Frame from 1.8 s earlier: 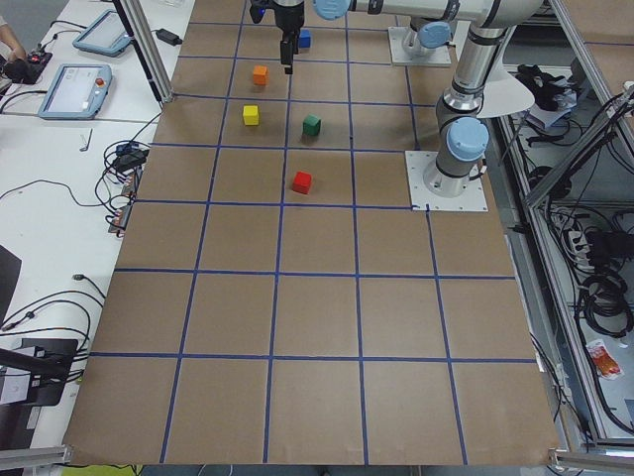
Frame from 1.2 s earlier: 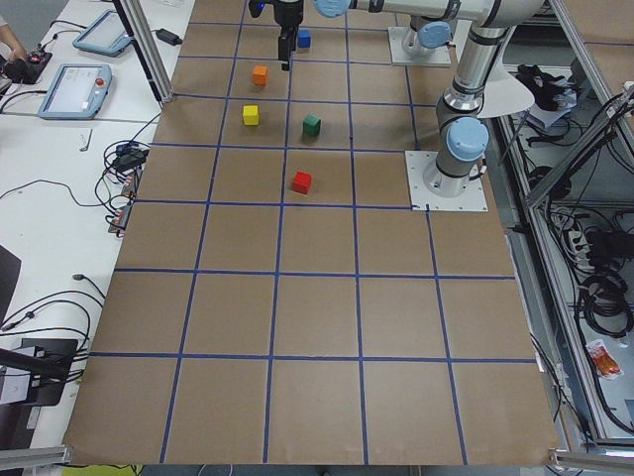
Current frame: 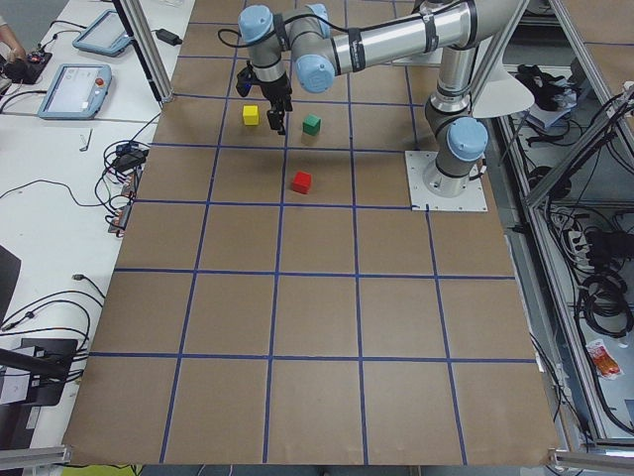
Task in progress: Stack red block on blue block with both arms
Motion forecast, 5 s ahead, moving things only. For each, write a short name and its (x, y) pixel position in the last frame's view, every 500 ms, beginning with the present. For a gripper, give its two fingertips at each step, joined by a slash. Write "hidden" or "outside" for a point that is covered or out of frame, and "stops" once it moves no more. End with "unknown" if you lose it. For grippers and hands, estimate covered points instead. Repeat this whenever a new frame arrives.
red block: (302, 182) (302, 182) (302, 182) (297, 174) (291, 167) (288, 149) (286, 112) (285, 94) stops
robot's left gripper: (283, 134)/(290, 112) (286, 172)/(295, 151) (290, 185)/(298, 165) (296, 192)/(304, 173) (295, 191)/(300, 178) (276, 148)/(280, 136) (281, 105)/(283, 94) (286, 100)/(288, 91) (286, 103)/(288, 94) (276, 95)/(281, 78) (265, 76)/(271, 59)

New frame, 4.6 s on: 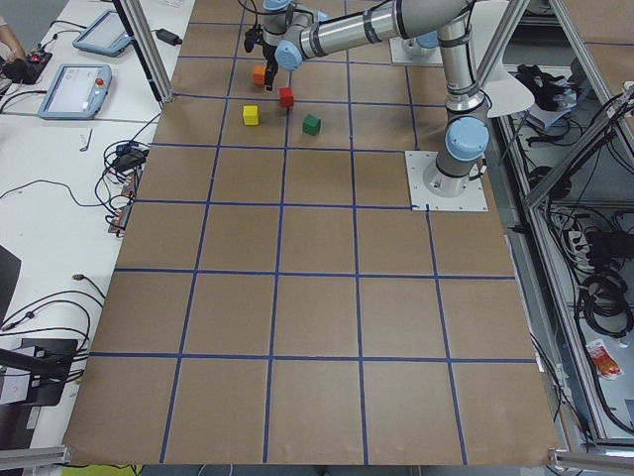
robot's left gripper: (270, 90)/(276, 73) (267, 72)/(274, 55) (286, 70)/(293, 52) (287, 72)/(291, 54) stops
robot's right gripper: outside outside (285, 33)/(285, 20) (284, 62)/(283, 48) (282, 82)/(281, 67) (283, 95)/(281, 80) (288, 102)/(287, 88) (292, 104)/(291, 91) (290, 101)/(289, 93) (283, 72)/(284, 64) (288, 24)/(289, 17)

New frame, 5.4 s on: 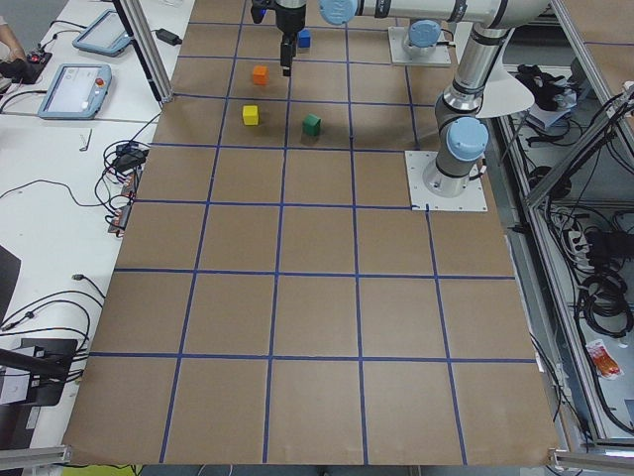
robot's right gripper: (298, 10)/(298, 3) (302, 17)/(301, 10) (307, 24)/(305, 18) (308, 28)/(306, 21) (308, 29)/(306, 23) (310, 32)/(308, 25) (310, 32)/(308, 25) (309, 31)/(306, 20) (303, 15)/(300, 3) outside outside

